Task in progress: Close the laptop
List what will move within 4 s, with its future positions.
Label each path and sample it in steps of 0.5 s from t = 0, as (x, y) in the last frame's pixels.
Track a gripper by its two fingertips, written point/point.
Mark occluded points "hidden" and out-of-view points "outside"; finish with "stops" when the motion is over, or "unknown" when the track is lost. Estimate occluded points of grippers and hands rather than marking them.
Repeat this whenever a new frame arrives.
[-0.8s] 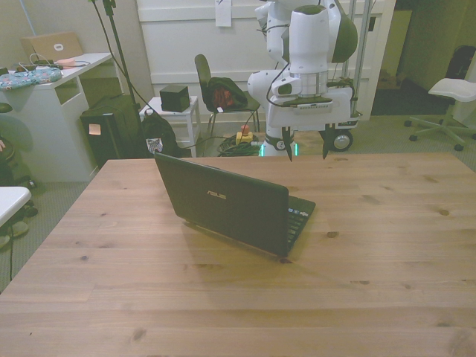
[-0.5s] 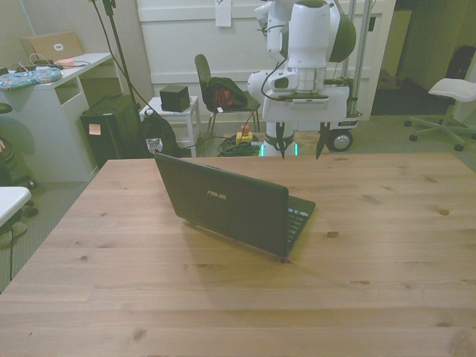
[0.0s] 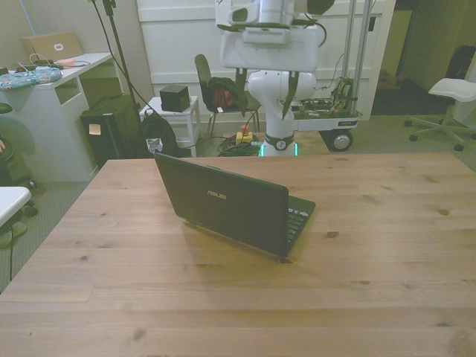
black ASUS laptop: (234, 205) (234, 205) (234, 205) (234, 205) (234, 205) (234, 205) (236, 202) (242, 205) (247, 210)
gripper: (247, 115)/(283, 118) (174, 122)/(210, 126) (148, 170)/(183, 175) (183, 197)/(221, 204) (194, 196)/(219, 201) (194, 195)/(208, 198) (220, 192)/(220, 192) (258, 181)/(258, 181) (287, 194)/(287, 194)

